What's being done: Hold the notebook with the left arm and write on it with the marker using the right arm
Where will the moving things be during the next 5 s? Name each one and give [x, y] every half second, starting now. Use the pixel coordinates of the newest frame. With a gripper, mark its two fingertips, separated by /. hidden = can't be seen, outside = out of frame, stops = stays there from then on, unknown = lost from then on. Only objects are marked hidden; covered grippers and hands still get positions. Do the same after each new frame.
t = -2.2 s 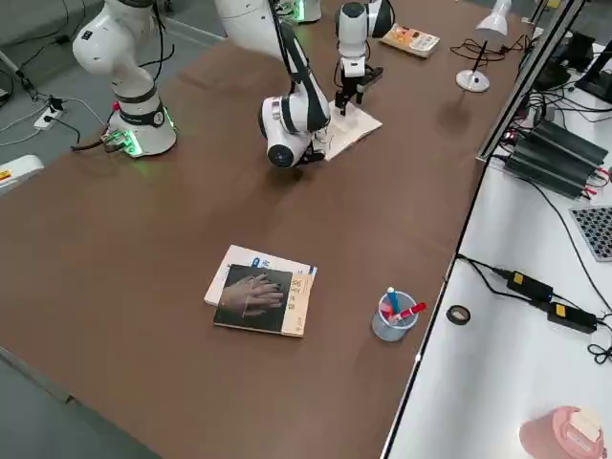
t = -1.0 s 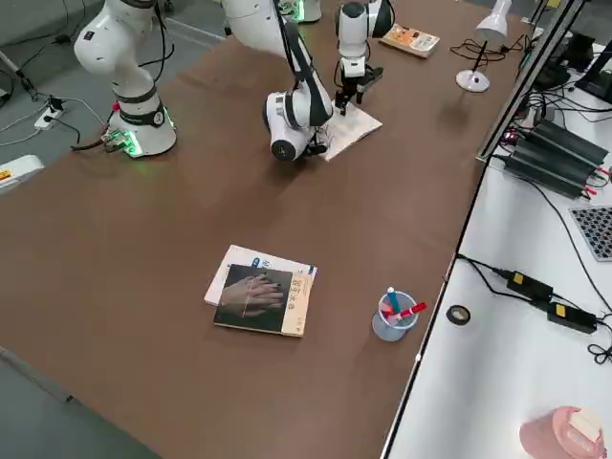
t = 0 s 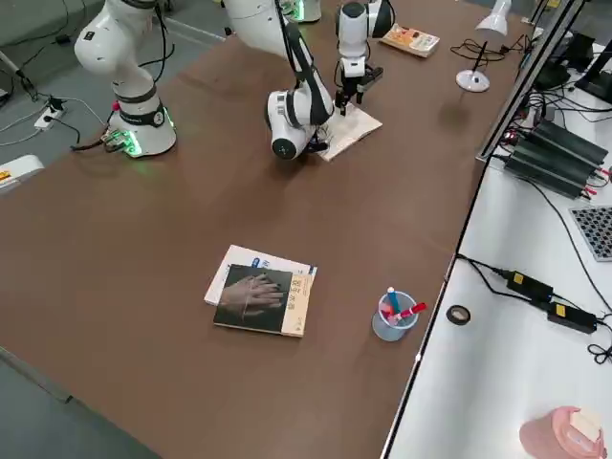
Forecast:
white marker pen: hidden hidden hidden hidden hidden hidden hidden [306, 210] [309, 220] [311, 224] [312, 225]
robot's left gripper: [344, 112]/[358, 102] [344, 112]/[358, 102] [344, 112]/[358, 101] [347, 112]/[360, 101] [361, 103]/[373, 92] [378, 86]/[390, 76] [398, 61]/[409, 52] [414, 37]/[423, 29] [429, 9]/[437, 0] outside outside
robot's right gripper: [311, 108]/[316, 107] [315, 108]/[319, 107] [313, 103]/[317, 101] [306, 109]/[310, 106] [301, 132]/[304, 128] [302, 165]/[304, 160] [304, 201]/[305, 197] [310, 216]/[312, 211] [314, 225]/[316, 221] stops

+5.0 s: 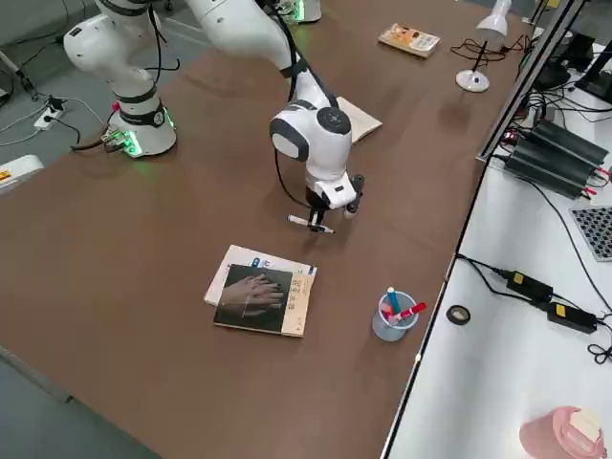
robot's right gripper: [315, 228]/[316, 223] [314, 232]/[317, 220] [314, 232]/[317, 219] [319, 220]/[324, 208] [334, 174]/[343, 155] [337, 135]/[346, 116] [332, 86]/[342, 71] [319, 32]/[335, 20] [305, 30]/[325, 18] [304, 36]/[324, 23] [314, 53]/[332, 39]

